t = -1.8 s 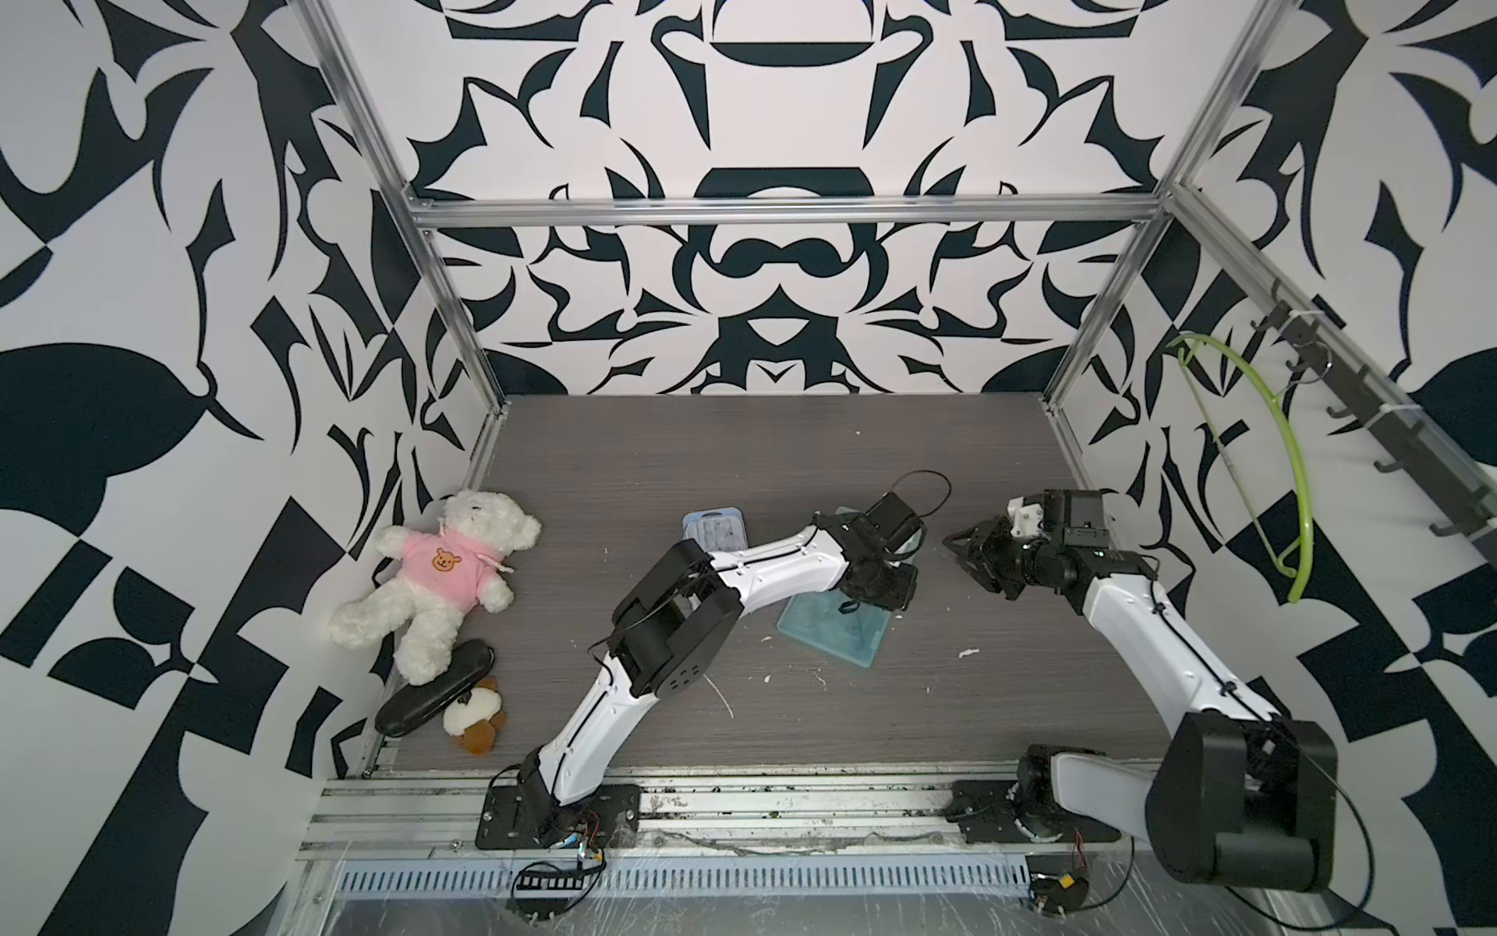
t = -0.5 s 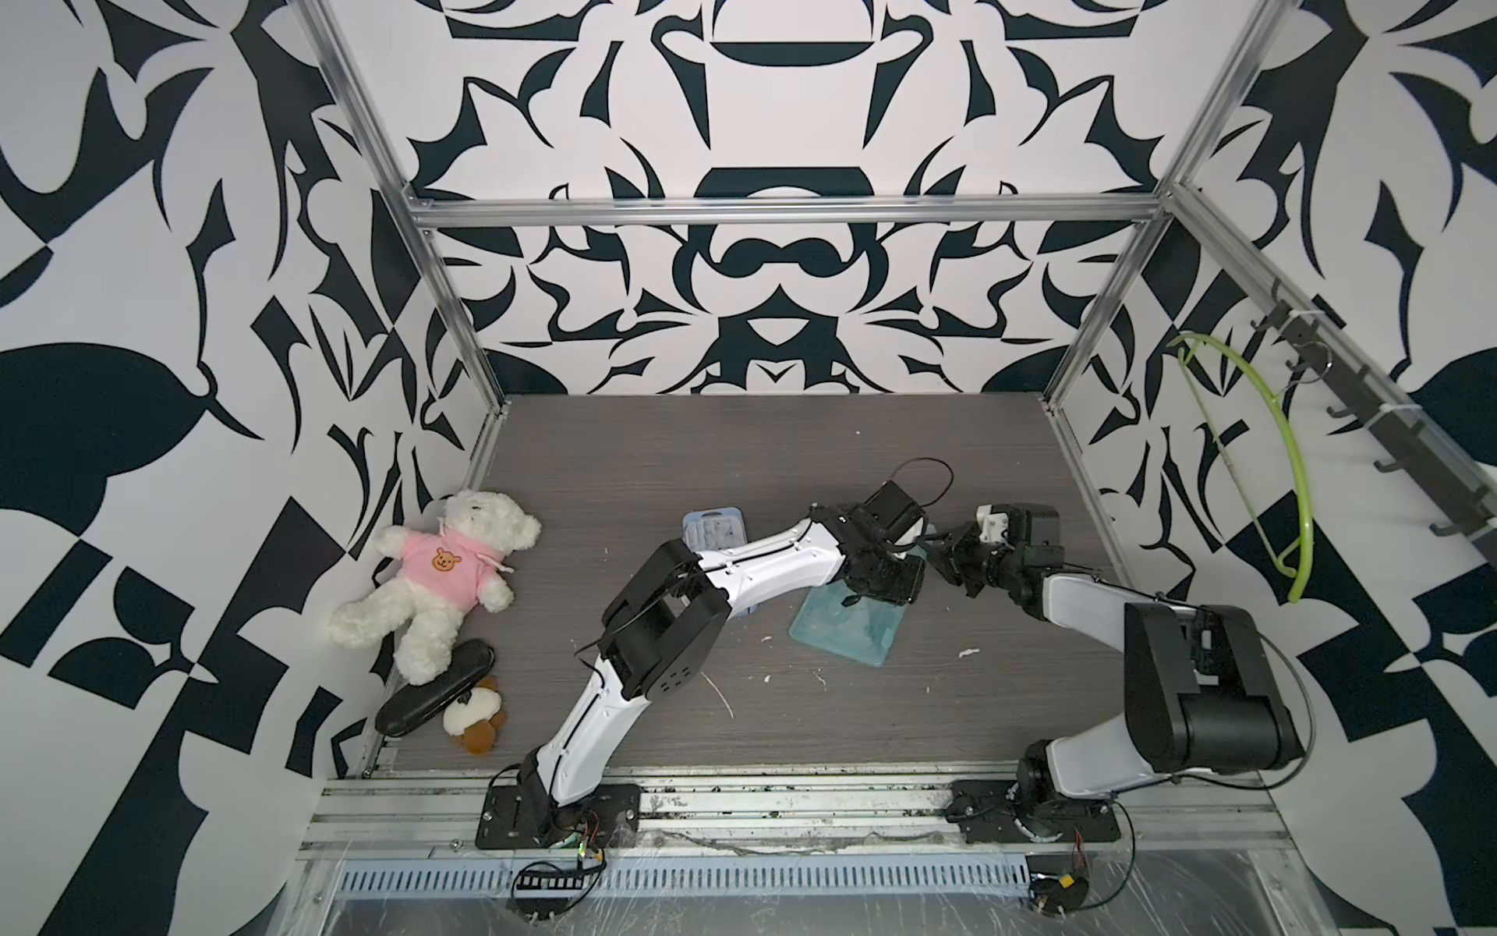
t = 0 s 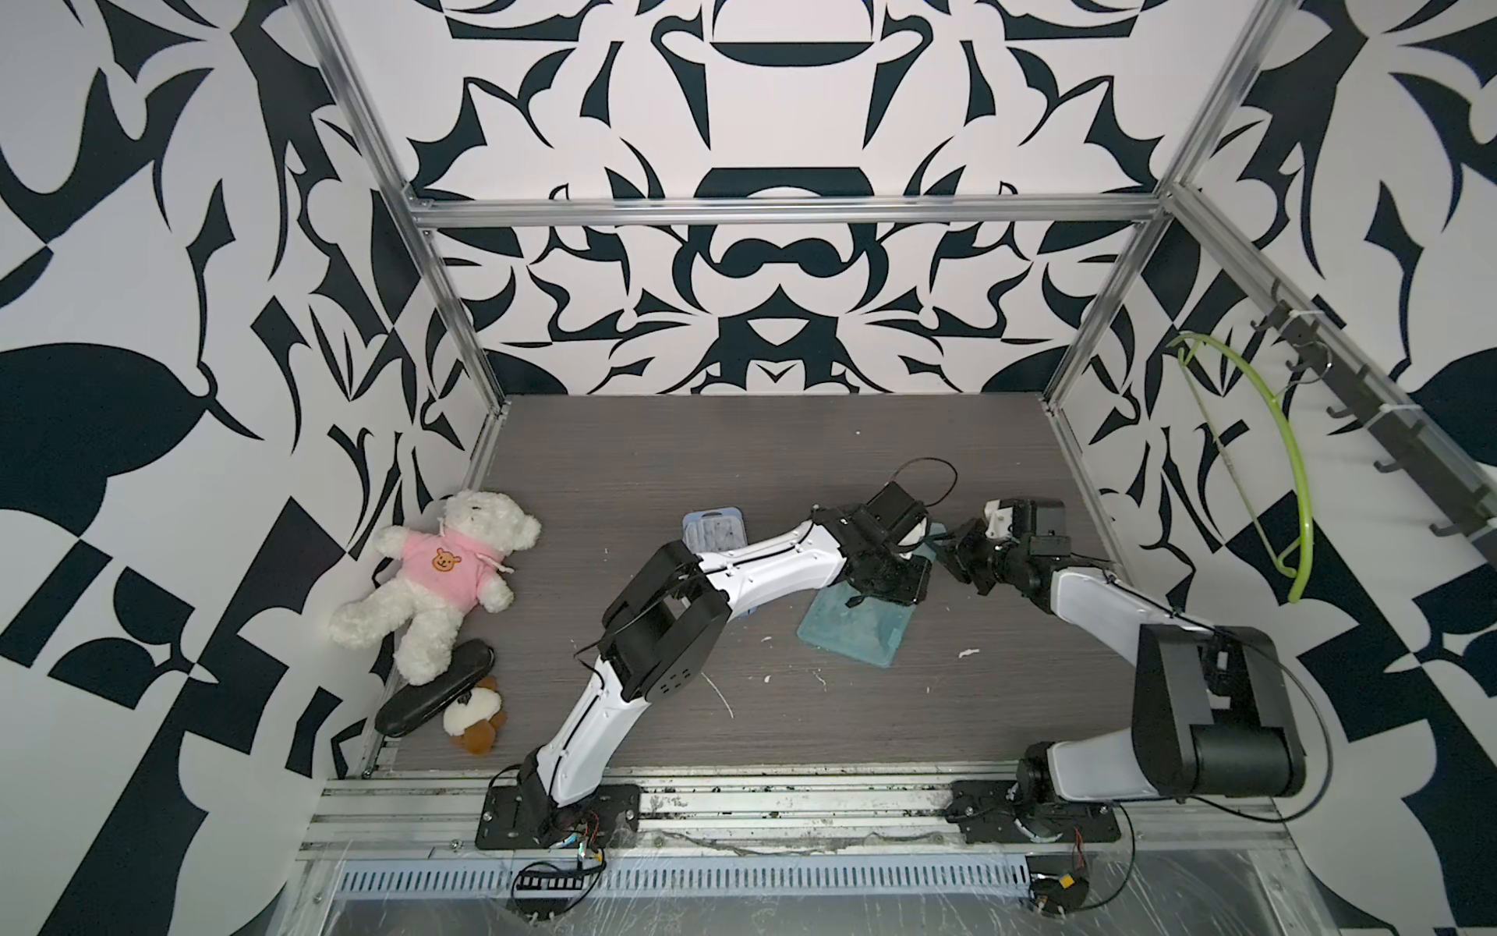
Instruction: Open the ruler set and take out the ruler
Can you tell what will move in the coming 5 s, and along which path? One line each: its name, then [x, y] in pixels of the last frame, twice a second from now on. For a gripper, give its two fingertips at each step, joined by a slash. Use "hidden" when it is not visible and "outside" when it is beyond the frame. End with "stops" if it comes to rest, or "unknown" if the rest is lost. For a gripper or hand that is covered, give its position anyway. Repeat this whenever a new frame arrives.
teal translucent ruler case: [870, 590] [884, 587] [903, 587] [903, 587] [865, 582] [835, 573] [841, 571] [847, 569] stops
robot's left gripper: [917, 593]/[922, 595] [928, 593]/[932, 595] [944, 595]/[948, 596] [955, 598]/[959, 599] [878, 584]/[883, 584] [882, 588]/[886, 588] [896, 564]/[900, 564] stops
robot's right gripper: [926, 542]/[931, 550] [941, 540]/[946, 548] [962, 537]/[968, 545] [976, 539]/[983, 546] [986, 554]/[989, 556] [956, 556]/[972, 572] [925, 592]/[937, 610] [891, 595]/[902, 610] [886, 599]/[891, 605] [892, 594]/[899, 600] [918, 606]/[921, 606]

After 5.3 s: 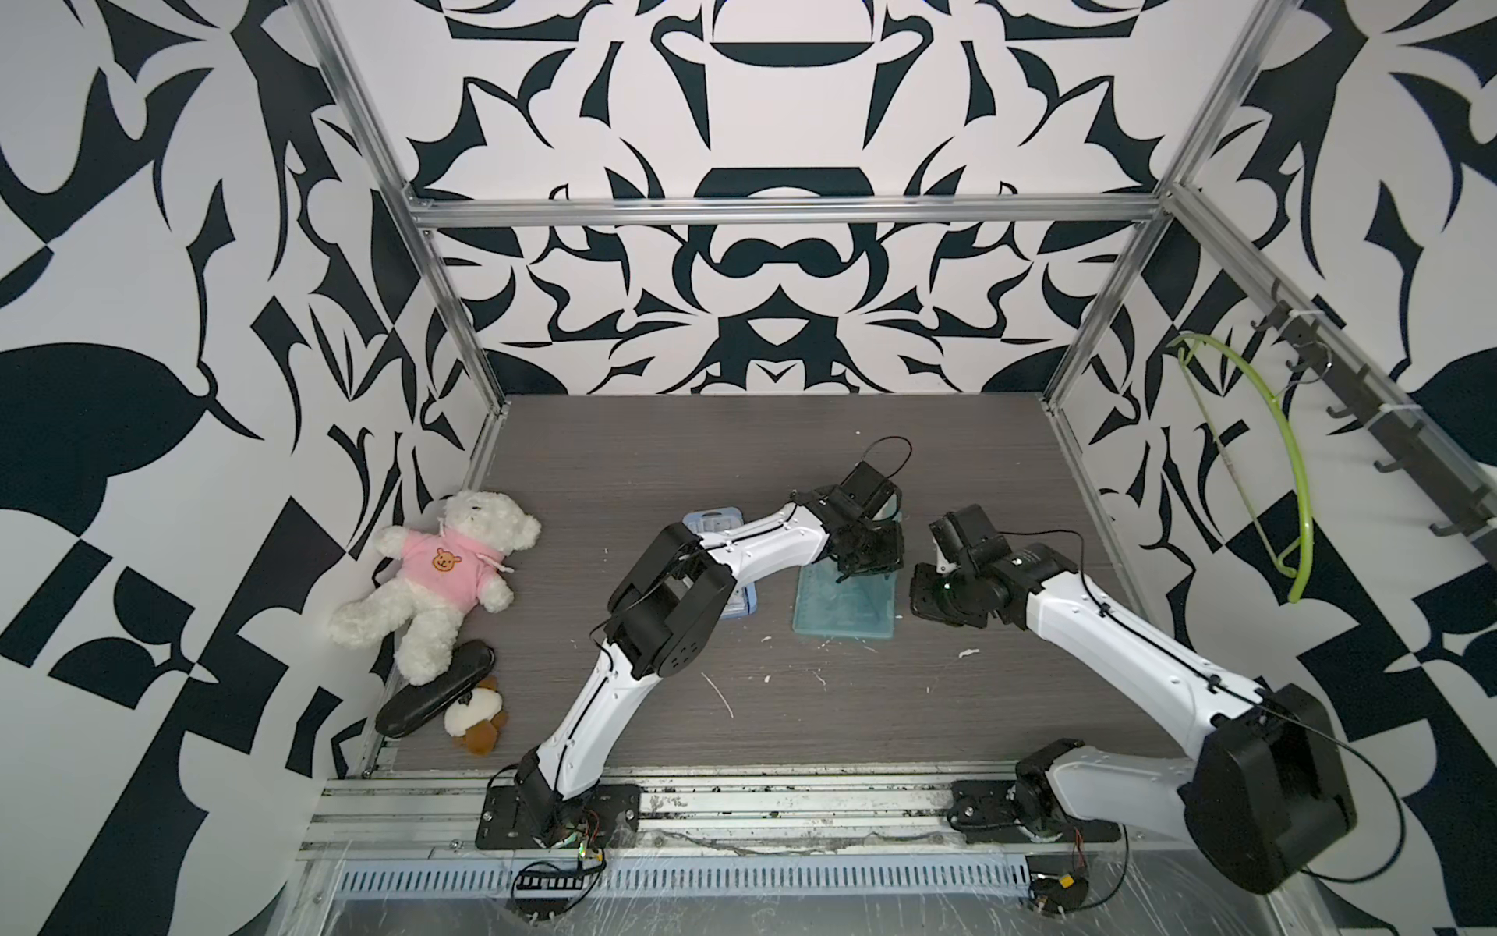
teal translucent ruler case: [847, 566] [847, 566] [847, 566] [847, 566] [840, 566] [833, 566] [837, 564] [848, 562] [859, 560] [870, 559] [881, 557]
robot's left gripper: [895, 563]/[900, 563] [898, 563]/[902, 563] [898, 564]/[903, 563] [898, 564]/[902, 563] [900, 561]/[904, 560] [874, 566]/[879, 566] [891, 562]/[896, 562] [904, 559]/[908, 559] [904, 558]/[909, 558] [913, 551]/[917, 551] [922, 546]/[926, 546]
robot's right gripper: [912, 602]/[923, 605] [899, 597]/[915, 612] [882, 599]/[894, 613] [882, 601]/[888, 608] [887, 601]/[895, 607] [904, 601]/[906, 602] [885, 609]/[903, 623] [878, 596]/[890, 608] [887, 600]/[891, 605] [898, 597]/[906, 600] [911, 592]/[920, 595]

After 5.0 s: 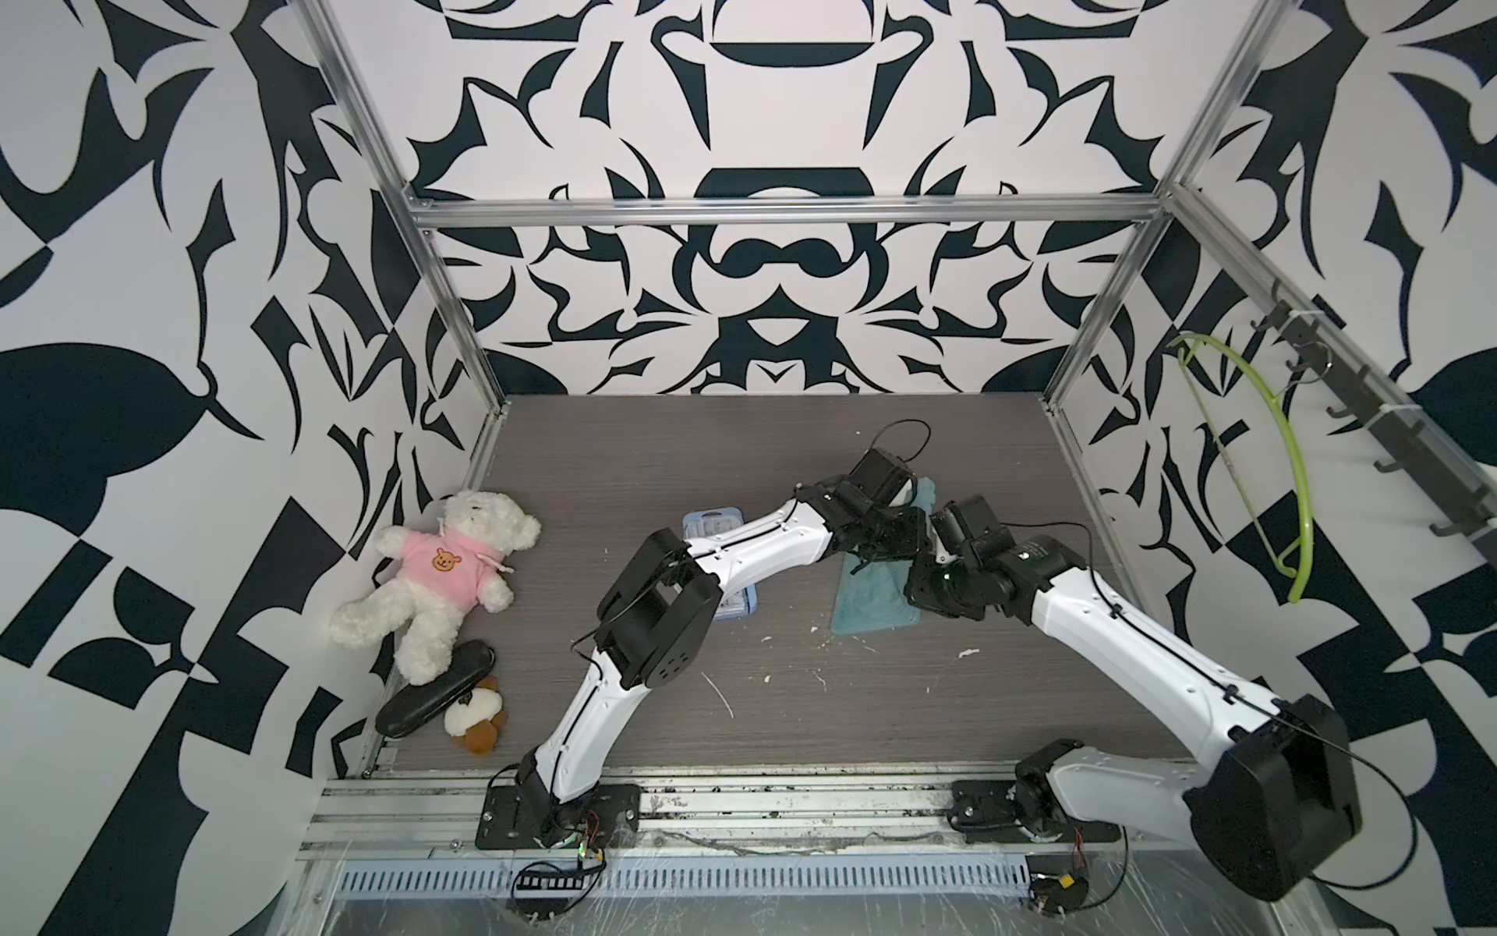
teal translucent ruler case: [882, 557] [898, 559] [903, 562] [844, 569] stops
robot's left gripper: [922, 546]/[926, 546] [934, 547]/[939, 546] [941, 552]/[945, 552] [889, 577]/[893, 577] [884, 581]/[897, 581] [870, 581]/[888, 583] [837, 541]/[869, 548] [819, 554]/[854, 562] [790, 540]/[802, 540] [787, 537]/[789, 537] [787, 537]/[789, 537]
robot's right gripper: [911, 592]/[920, 595] [921, 590]/[930, 594] [928, 590]/[938, 596] [932, 549]/[949, 557] [933, 573]/[959, 590] [944, 572]/[969, 592] [936, 565]/[956, 589] [915, 553]/[933, 581] [909, 550]/[926, 578] [902, 544]/[918, 570] [892, 534]/[907, 559]

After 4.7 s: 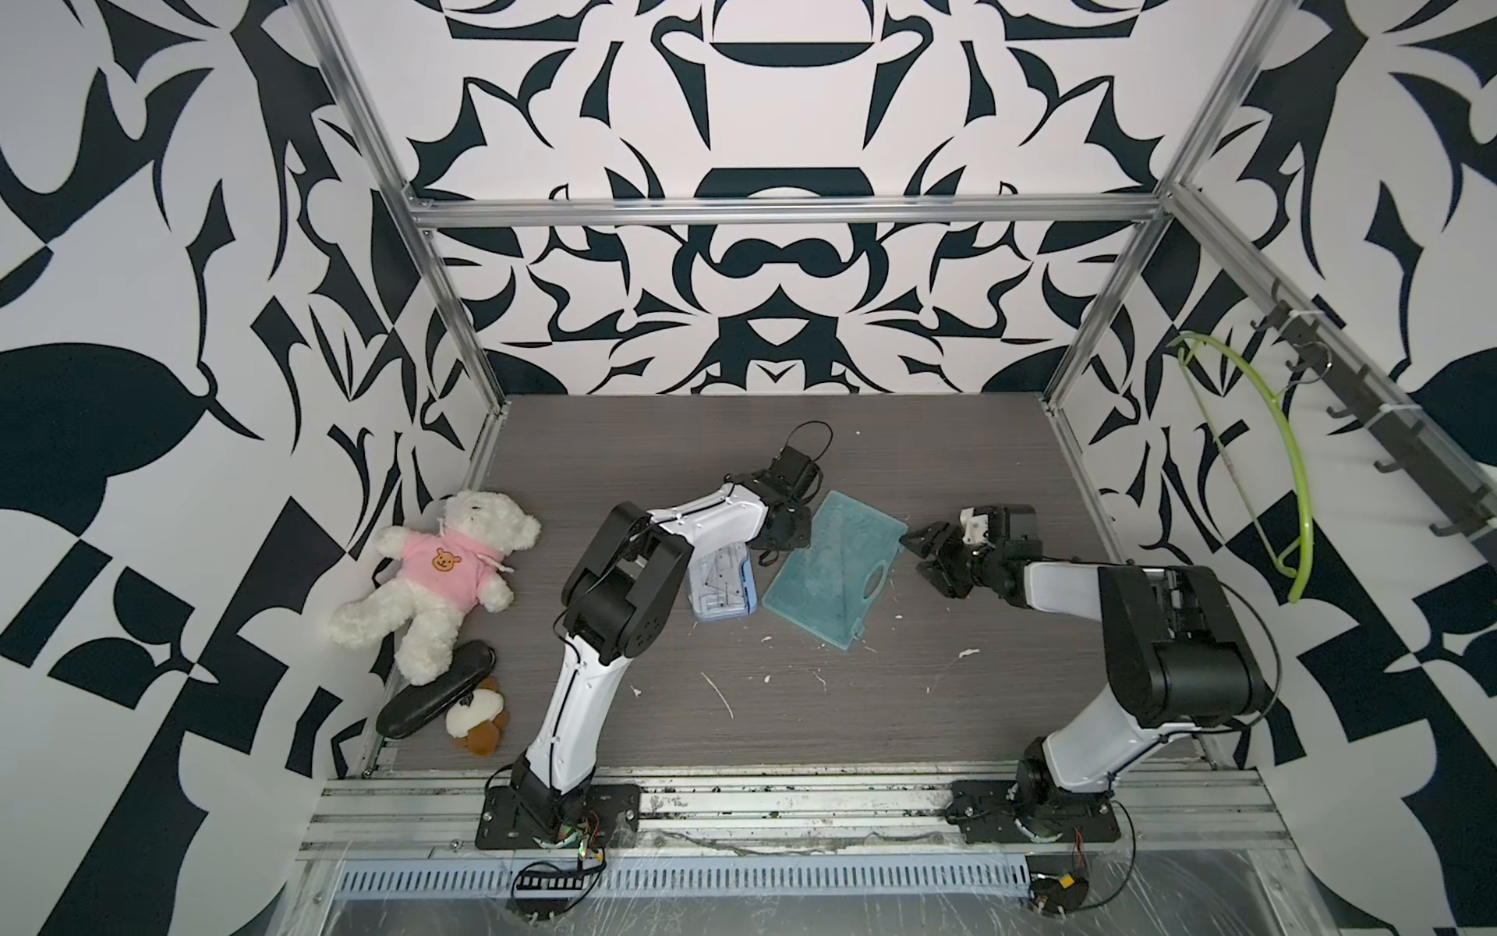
robot's right gripper: [901, 541]/[916, 568] [888, 533]/[904, 558] [877, 527]/[892, 550] [878, 522]/[892, 544] [880, 526]/[897, 548] [883, 533]/[902, 555] [885, 535]/[905, 557] [881, 525]/[899, 547] [882, 525]/[899, 547] [894, 570]/[918, 592] [877, 619]/[903, 643]

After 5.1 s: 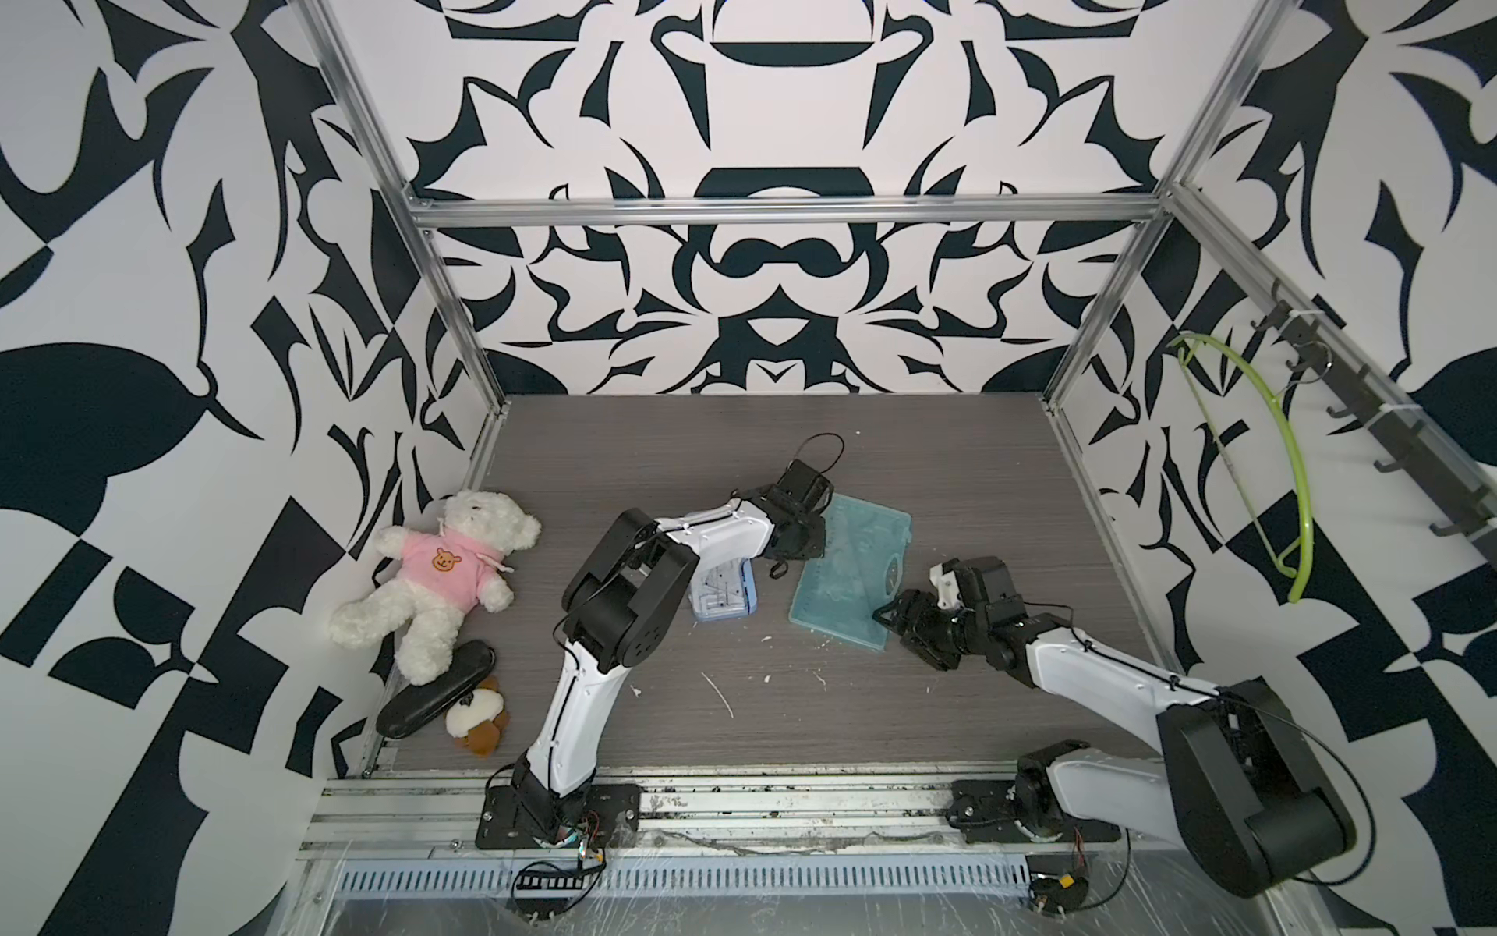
robot's left gripper: [807, 547]/[808, 547] [807, 547]/[809, 547] [808, 549]/[810, 549] [809, 550]/[810, 550] [809, 551]/[811, 551] [809, 551]/[811, 551] [809, 551]/[810, 551] [772, 559]/[774, 559] [732, 547]/[735, 546] [733, 537]/[738, 535] [717, 528]/[728, 523]
robot's right gripper: [874, 617]/[900, 642] [865, 607]/[888, 631] [871, 607]/[893, 631] [872, 611]/[896, 634] [865, 606]/[888, 628] [867, 597]/[889, 618] [857, 560]/[879, 581] [811, 524]/[834, 542] [790, 516]/[820, 526] [780, 508]/[811, 517] [800, 506]/[833, 510]

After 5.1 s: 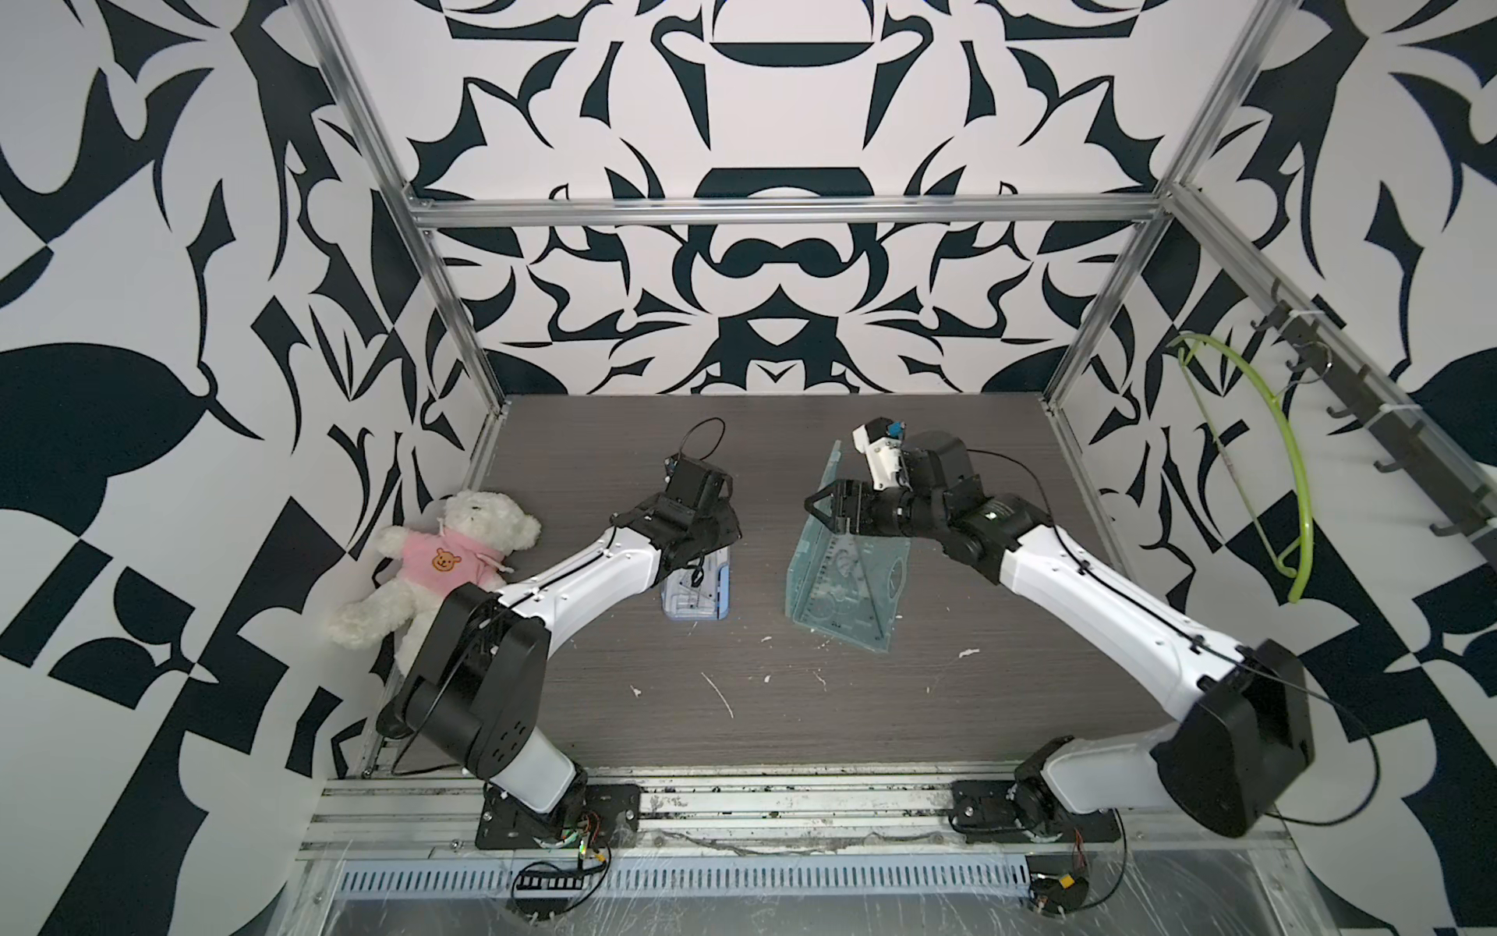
clear triangle ruler: [847, 587] [847, 587] [847, 587] [847, 587] [847, 587] [847, 587] [847, 587] [847, 587] [847, 586] [847, 582] [877, 551]
robot's left gripper: [718, 527]/[729, 522] [745, 521]/[767, 521] [718, 526]/[750, 525] [689, 522]/[730, 517] [785, 544]/[824, 555] [795, 564]/[832, 570] [783, 567]/[821, 570] [782, 566]/[820, 569] [781, 567]/[819, 570] [781, 566]/[818, 569] [769, 543]/[808, 546]
robot's right gripper: [807, 505]/[841, 507] [870, 547]/[900, 557] [813, 539]/[843, 545] [793, 533]/[826, 537] [867, 572]/[895, 574] [862, 588]/[886, 587] [851, 587]/[873, 584] [853, 583]/[863, 581] [853, 582]/[863, 580] [853, 571]/[863, 569] [892, 541]/[902, 543]

